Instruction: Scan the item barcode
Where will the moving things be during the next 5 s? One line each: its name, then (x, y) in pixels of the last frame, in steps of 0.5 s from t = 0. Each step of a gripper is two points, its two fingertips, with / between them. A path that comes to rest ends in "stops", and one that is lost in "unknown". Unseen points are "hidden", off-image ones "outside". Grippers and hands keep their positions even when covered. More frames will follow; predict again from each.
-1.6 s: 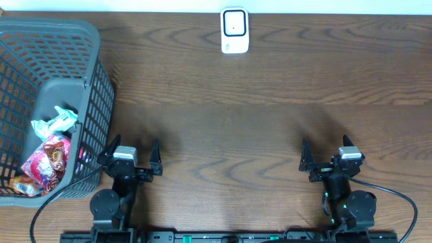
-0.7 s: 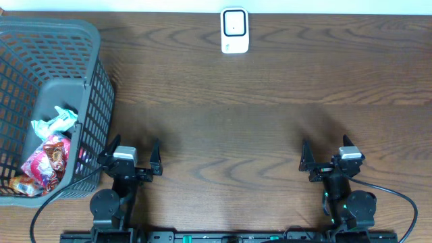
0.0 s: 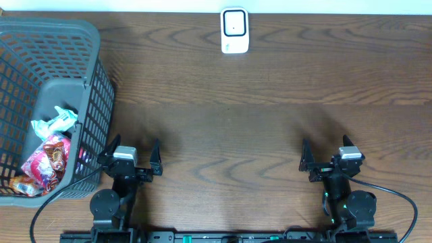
left gripper: (119, 135)/(157, 139) (122, 134)/(160, 140) (125, 134)/(162, 141) (146, 131)/(181, 155) (111, 113)/(158, 143) (18, 38)/(70, 43) (5, 66)/(32, 68) (15, 103)/(42, 111) (32, 132)/(52, 135) (42, 151)/(59, 153) (45, 135)/(57, 138)

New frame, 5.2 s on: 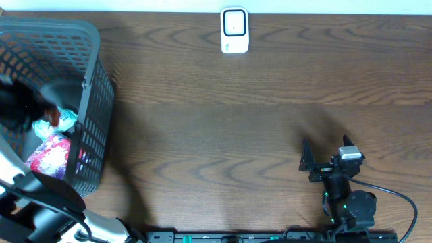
red-brown candy bar: (46, 113) (27, 55) (149, 38) (181, 93) (187, 111) (190, 116) (193, 121) stops
left gripper: (42, 109)/(53, 113) (28, 52)/(40, 62) (150, 35)/(159, 46) (177, 91)/(190, 92) (178, 105)/(200, 107) (139, 67)/(156, 84) (99, 29)/(111, 62) (74, 52)/(90, 74) (52, 90)/(75, 94) (46, 122)/(71, 122) (43, 143)/(68, 144)

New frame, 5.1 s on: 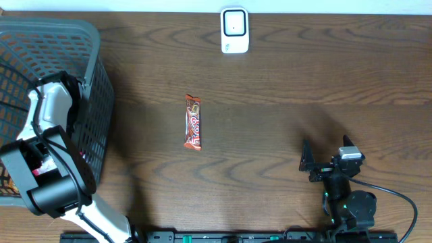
pink and purple packet: (49, 162) (48, 161) (42, 148) (22, 100) (54, 57) (163, 48) (187, 78) (204, 108) (225, 125) (232, 130) (232, 130)
left gripper: (42, 147)/(67, 148) (43, 146)/(62, 148) (38, 132)/(55, 137) (21, 85)/(40, 98) (53, 47)/(71, 65) (160, 44)/(173, 63) (181, 72)/(196, 82) (196, 101)/(214, 100) (163, 42)/(178, 63) (58, 37)/(83, 62) (20, 74)/(46, 78)

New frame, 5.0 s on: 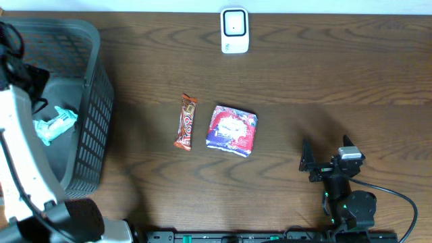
red-brown candy bar: (186, 122) (186, 122) (186, 122) (186, 122) (186, 122) (186, 122) (186, 122) (181, 122) (174, 122) stops
teal packet: (55, 124) (55, 124) (55, 124) (53, 126) (47, 111) (17, 51) (128, 74) (196, 102) (198, 123) stops
left gripper: (20, 74)/(46, 78) (37, 107)/(57, 108) (42, 118)/(65, 115) (47, 122)/(61, 126) (42, 108)/(55, 115) (13, 53)/(30, 57) (125, 72)/(136, 81) (188, 95)/(201, 103) (153, 80)/(169, 93) (40, 45)/(63, 74) (14, 86)/(42, 104)

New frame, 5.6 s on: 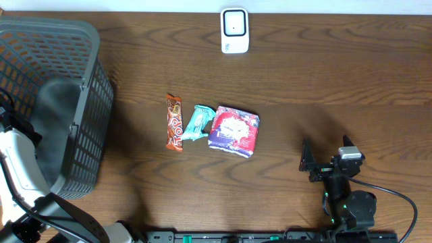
small orange packet: hidden hidden hidden hidden hidden hidden (164, 74) (191, 105) (187, 114) (186, 118) (186, 118)
left gripper: (10, 138)/(38, 140) (13, 162)/(38, 162) (15, 177)/(36, 177) (18, 175)/(32, 175) (14, 143)/(29, 147) (64, 78)/(78, 90) (158, 70)/(166, 84) (187, 94)/(193, 111) (186, 90)/(186, 115) (182, 93)/(181, 123) (180, 97)/(180, 127)
right gripper: (305, 139)/(345, 135) (305, 139)/(345, 135) (305, 139)/(345, 135) (305, 139)/(345, 135) (305, 139)/(345, 135) (305, 139)/(345, 135) (305, 139)/(345, 135) (305, 139)/(345, 135) (305, 139)/(345, 135) (305, 139)/(345, 135) (295, 143)/(332, 134)

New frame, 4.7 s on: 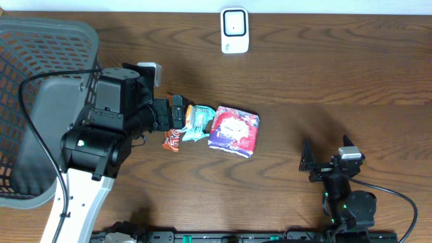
pink and purple packet: (234, 132) (234, 132) (234, 132) (234, 132) (234, 132) (241, 131) (273, 126) (305, 122) (323, 118) (293, 115) (281, 113)
right gripper: (305, 139)/(345, 135) (286, 154)/(315, 139) (273, 165)/(291, 144) (268, 146)/(283, 134) (254, 129)/(260, 123) (249, 130)/(254, 123) (271, 128)/(277, 120) (294, 125)/(300, 117) (303, 123)/(310, 114) (264, 117)/(279, 107) (243, 108)/(271, 98)

